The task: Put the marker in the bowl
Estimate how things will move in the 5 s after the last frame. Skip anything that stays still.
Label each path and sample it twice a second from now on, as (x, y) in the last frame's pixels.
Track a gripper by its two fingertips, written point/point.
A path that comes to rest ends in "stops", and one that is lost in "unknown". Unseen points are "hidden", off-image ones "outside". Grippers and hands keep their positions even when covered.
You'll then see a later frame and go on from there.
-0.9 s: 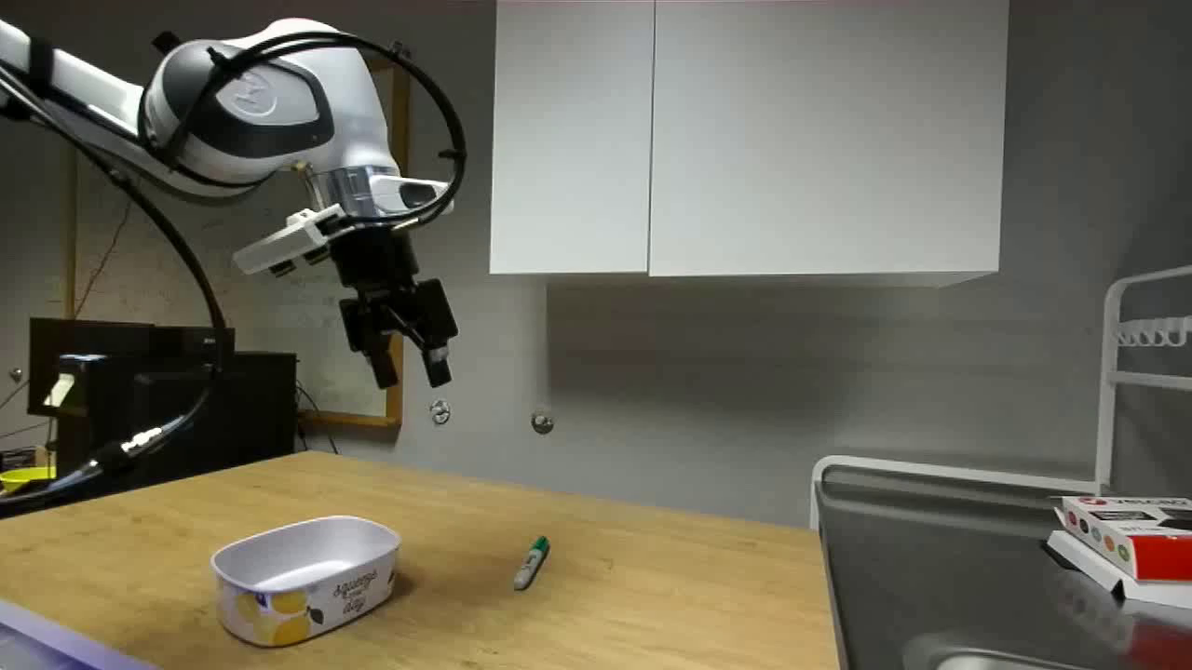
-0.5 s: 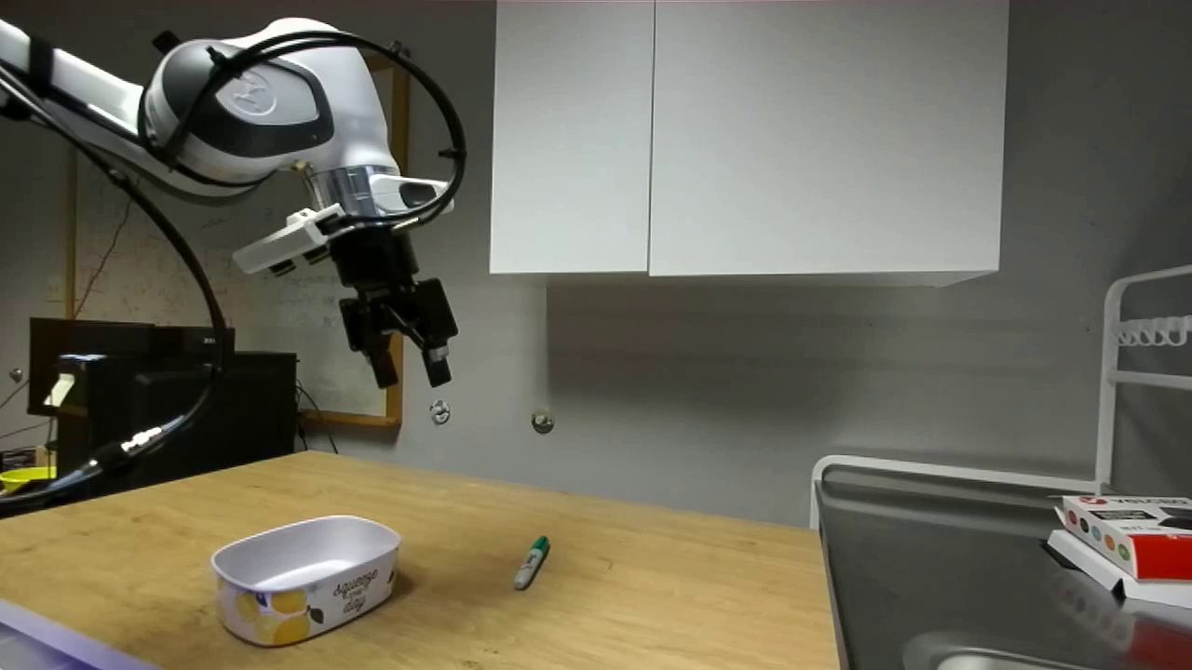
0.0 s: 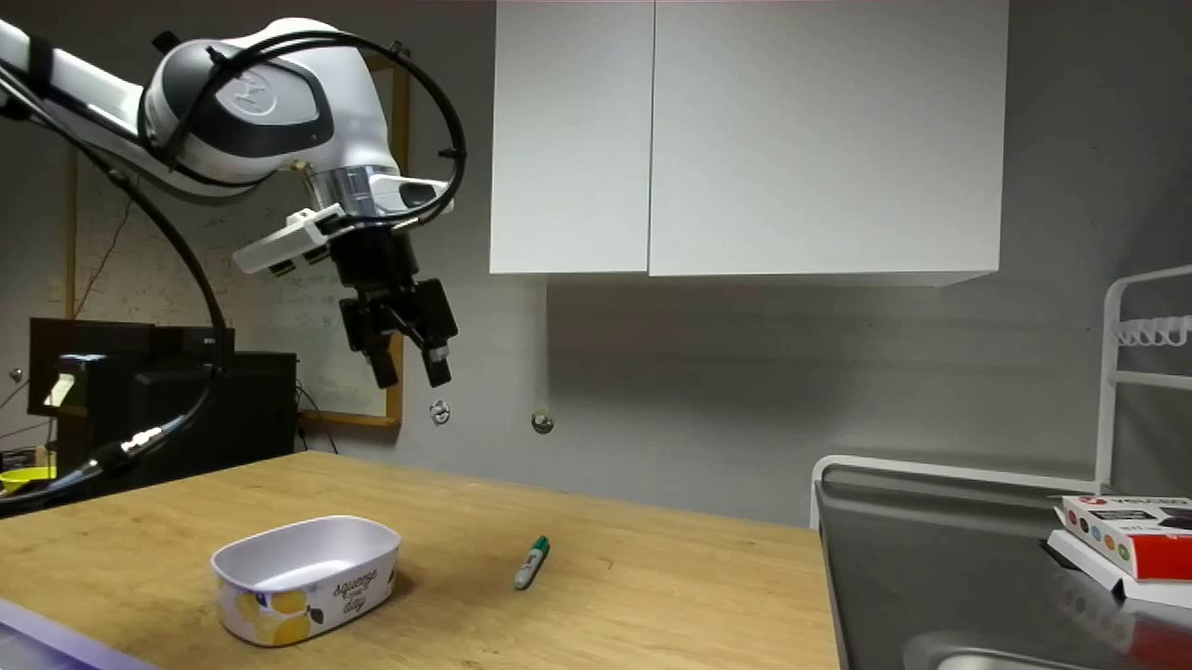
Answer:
green-capped marker: (531, 564) (531, 564) (531, 564) (531, 564) (531, 564) (531, 564) (531, 564) (531, 564) (530, 562) (528, 551) (538, 470)
gripper: (439, 385)/(390, 387) (448, 382)/(400, 384) (515, 370)/(467, 372) (540, 430)/(492, 429) (552, 490)/(502, 487) (567, 524)/(513, 520) (566, 537)/(510, 533) (555, 551)/(499, 546) (545, 566)/(501, 561) (536, 560)/(522, 558) (564, 477)/(552, 477)

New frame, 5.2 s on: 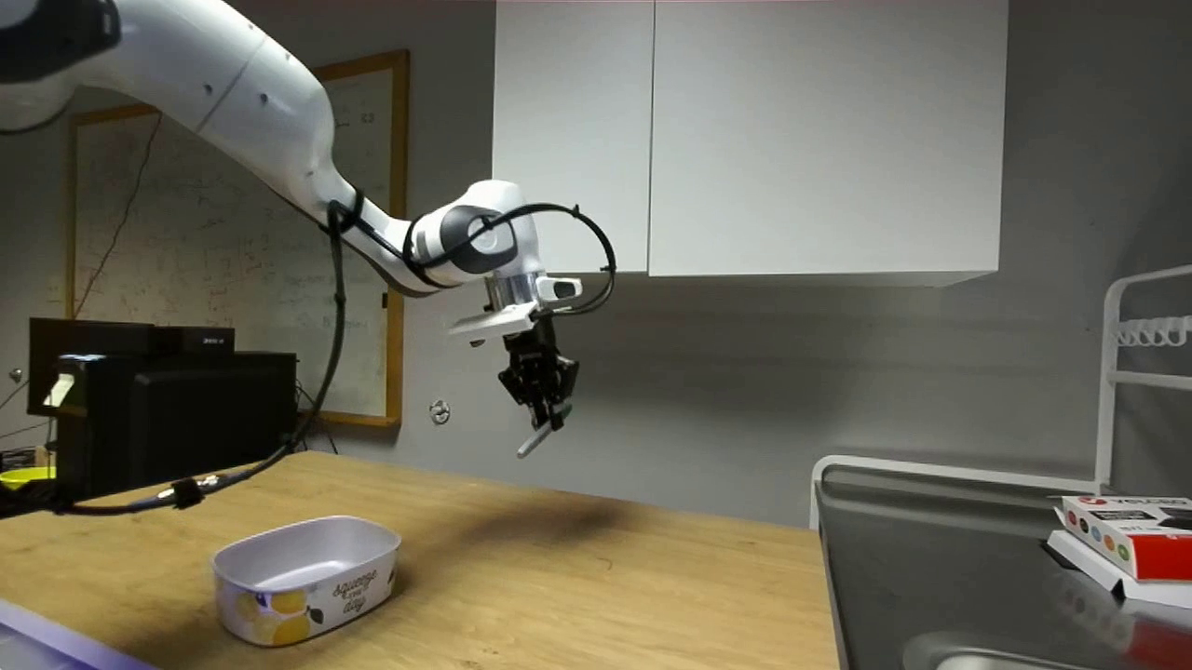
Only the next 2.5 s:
green-capped marker: (544, 430) (480, 409) (419, 462) hidden hidden hidden
gripper: (559, 430)/(548, 431) (493, 406)/(484, 407) (435, 457)/(426, 459) (391, 509)/(382, 512) (371, 528)/(361, 531) (381, 516)/(351, 527)

